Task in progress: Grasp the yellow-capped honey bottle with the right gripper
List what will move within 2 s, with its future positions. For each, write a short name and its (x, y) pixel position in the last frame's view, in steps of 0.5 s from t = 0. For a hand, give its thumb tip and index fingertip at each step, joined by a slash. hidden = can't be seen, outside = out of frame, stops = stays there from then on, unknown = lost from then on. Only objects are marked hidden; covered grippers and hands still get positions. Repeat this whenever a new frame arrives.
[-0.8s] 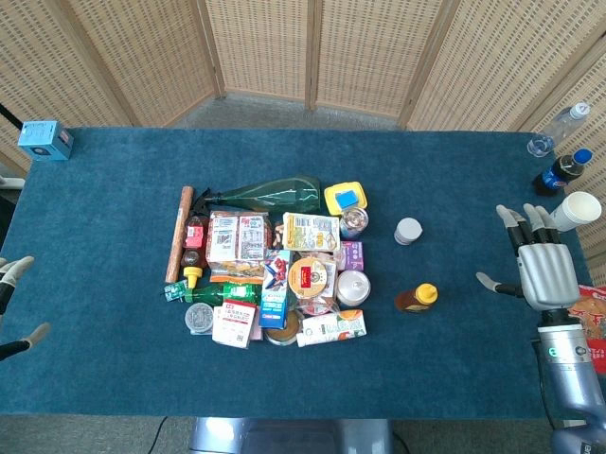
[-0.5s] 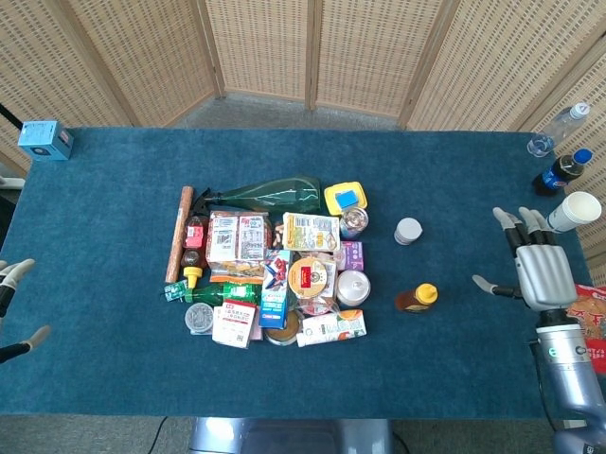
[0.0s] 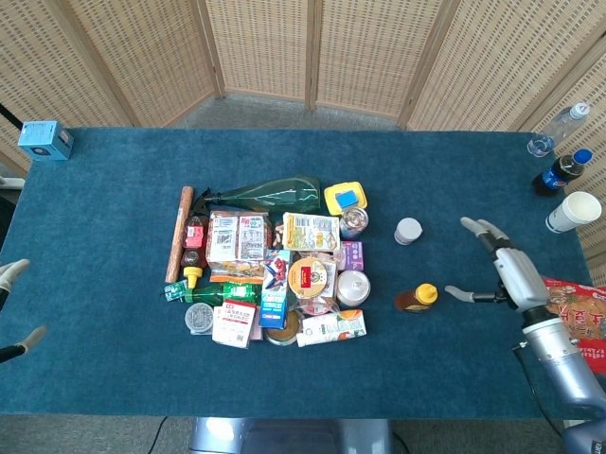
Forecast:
yellow-capped honey bottle: (416, 298) (416, 298) (416, 298) (419, 302) (439, 300)
left robot hand: (44, 328)/(28, 261) (43, 329)/(25, 261) (43, 329)/(25, 261) (14, 339)/(0, 272) (18, 335)/(0, 270)
right robot hand: (446, 288)/(461, 219) (428, 306)/(434, 241) (419, 323)/(418, 259) (402, 312)/(402, 285) (419, 294)/(436, 282)

